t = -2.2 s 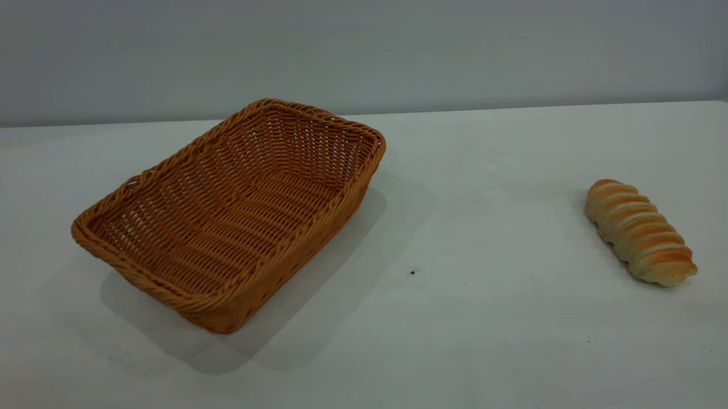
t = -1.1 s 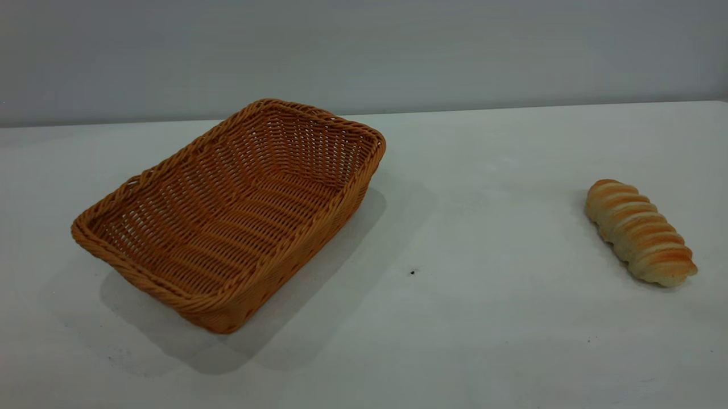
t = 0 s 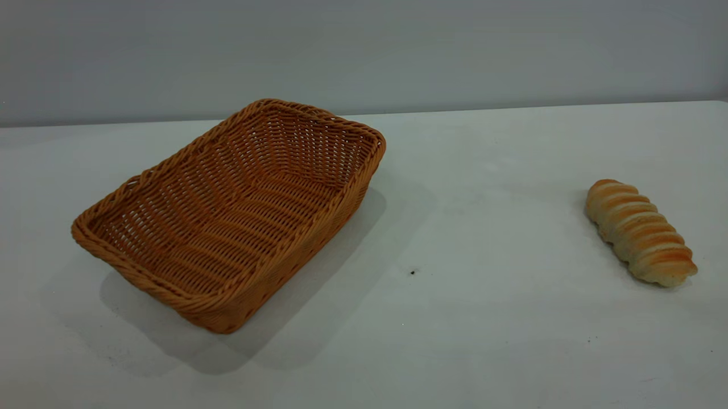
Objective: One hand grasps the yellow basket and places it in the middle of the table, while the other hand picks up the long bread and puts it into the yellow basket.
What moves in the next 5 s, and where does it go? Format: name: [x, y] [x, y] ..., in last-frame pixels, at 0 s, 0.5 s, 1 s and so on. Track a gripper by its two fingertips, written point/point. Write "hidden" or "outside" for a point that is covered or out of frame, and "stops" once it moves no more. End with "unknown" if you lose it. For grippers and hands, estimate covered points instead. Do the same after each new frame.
woven wicker basket: [232, 214] [232, 214] [232, 214] [232, 214] [232, 214] [232, 214] [232, 214] [245, 211] [288, 208] [328, 189] [362, 202]
robot's left gripper: outside outside outside outside outside/[57, 205] [68, 257]/[123, 234] [100, 273]/[151, 247] [132, 297]/[170, 277] [158, 267]/[167, 262] [207, 173]/[215, 168] [220, 219]/[228, 216]

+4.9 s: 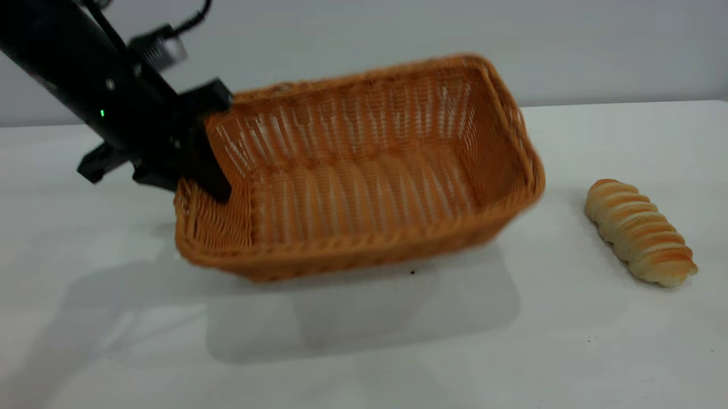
woven wicker basket: [358, 172] [365, 210] [371, 218] stops
long ridged bread: [640, 232] [640, 232] [640, 232] [640, 232] [640, 232] [640, 232] [640, 232] [652, 231] [667, 229] [669, 217] [634, 170]
robot's left gripper: [216, 200]/[224, 197] [230, 236]/[237, 233] [230, 220]/[260, 209] [221, 155]/[260, 143] [207, 78]/[248, 64] outside outside outside stops
robot's right gripper: outside outside outside outside outside [686, 160]/outside [635, 219]/[686, 207] [607, 226]/[653, 214] [636, 234]/[679, 224] [657, 229]/[662, 228] [677, 147]/[683, 145]

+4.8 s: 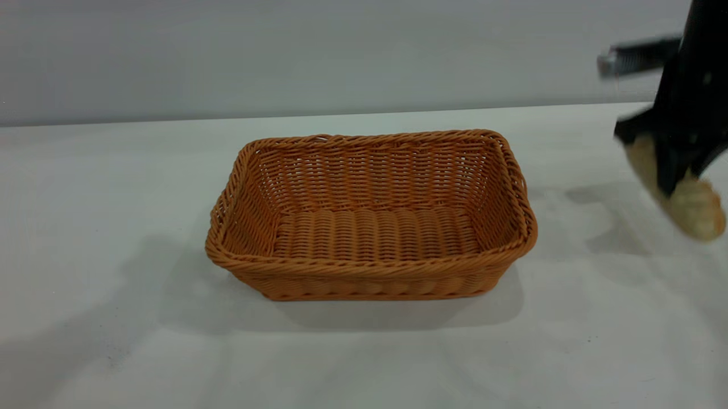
long ridged bread: [673, 185] [552, 137] [456, 145] [388, 194] [384, 213] [380, 227] stops
robot's right gripper: [670, 190]/[676, 188] [594, 102]/[600, 100] [419, 150]/[424, 148] [381, 200]/[400, 190] [366, 168]/[402, 150] [426, 45]/[460, 30] outside outside outside outside outside

